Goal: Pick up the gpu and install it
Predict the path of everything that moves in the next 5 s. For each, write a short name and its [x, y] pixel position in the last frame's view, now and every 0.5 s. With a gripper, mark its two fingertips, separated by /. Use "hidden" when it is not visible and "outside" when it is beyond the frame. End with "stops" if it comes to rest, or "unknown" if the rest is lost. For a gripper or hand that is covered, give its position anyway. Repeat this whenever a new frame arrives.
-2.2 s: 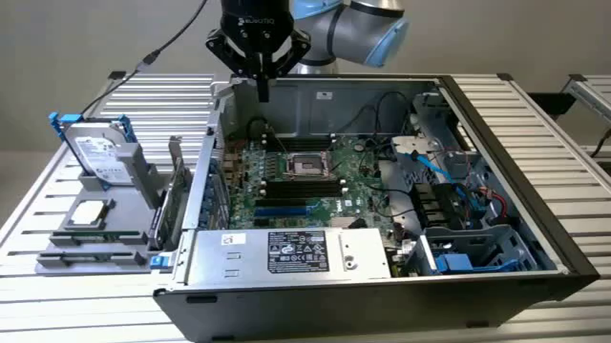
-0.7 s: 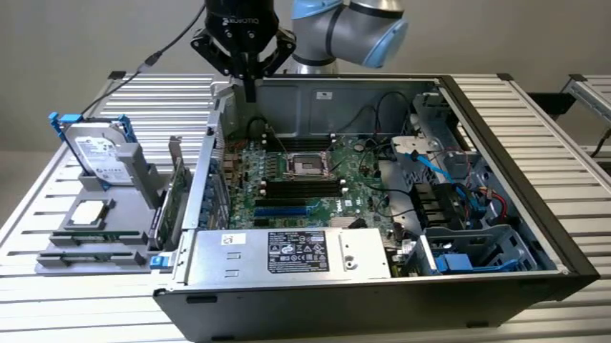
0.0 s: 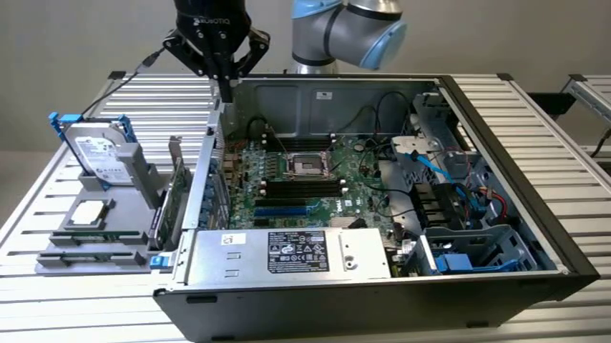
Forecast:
gripper: [229, 99]/[228, 99] [213, 99]/[212, 99] [196, 101]/[196, 101] [179, 104]/[179, 104] [162, 110]/[162, 110] [151, 118]/[150, 118] [141, 124]/[140, 124] [141, 124]/[140, 124] [141, 124]/[140, 124] [141, 124]/[140, 124] [148, 125]/[133, 124]

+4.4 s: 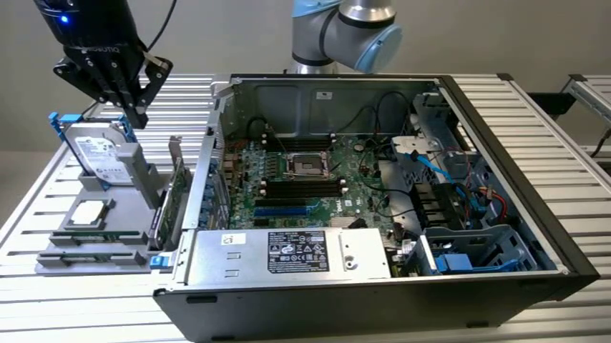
gripper: [141, 124]/[140, 124] [146, 125]/[134, 124] [150, 125]/[130, 124] [149, 129]/[129, 129] [148, 135]/[128, 134] [148, 140]/[128, 140] [144, 148]/[124, 148] [143, 157]/[124, 156] [146, 164]/[126, 164] [155, 169]/[136, 169] [165, 173]/[146, 173]

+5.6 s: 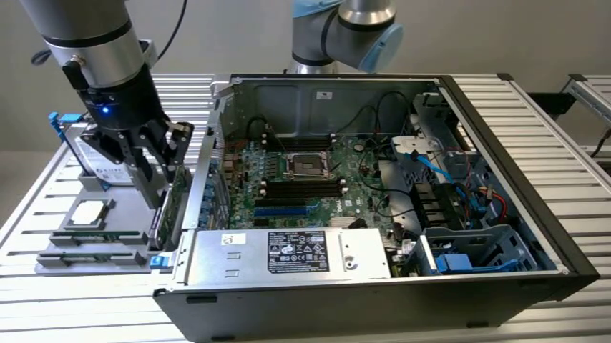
gripper: [170, 178]/[151, 178] [174, 182]/[150, 182] [176, 186]/[151, 186] [178, 189]/[150, 190] [177, 193]/[149, 194] [176, 197]/[149, 198] [178, 202]/[151, 202] stops

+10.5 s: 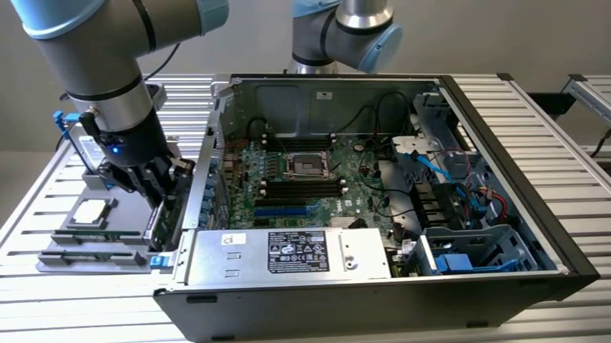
green graphics card: [166, 204] [166, 203] [166, 202] [165, 201] [165, 199] [163, 197] [161, 193] [157, 187] [153, 179] [149, 172] [145, 164]
gripper: [170, 206]/[160, 205] [170, 205]/[159, 205] [170, 205]/[159, 204] [169, 203]/[158, 203] [168, 201]/[157, 201] [167, 198]/[156, 198] [165, 194]/[154, 194] [162, 188]/[151, 188] [159, 180]/[147, 179] [154, 169]/[142, 169] [148, 158]/[136, 157]

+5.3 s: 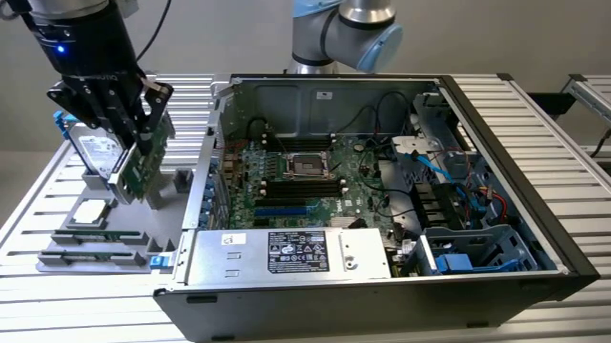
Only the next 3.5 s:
green graphics card: [142, 160] [138, 148] [141, 139] [150, 134] [164, 131] [181, 131] [198, 131] [211, 131]
gripper: [146, 150]/[133, 150] [143, 138]/[130, 137] [146, 126]/[132, 125] [153, 120]/[139, 119] [171, 120]/[156, 118] [189, 119]/[175, 118] [208, 119]/[194, 118] [226, 119]/[212, 117]

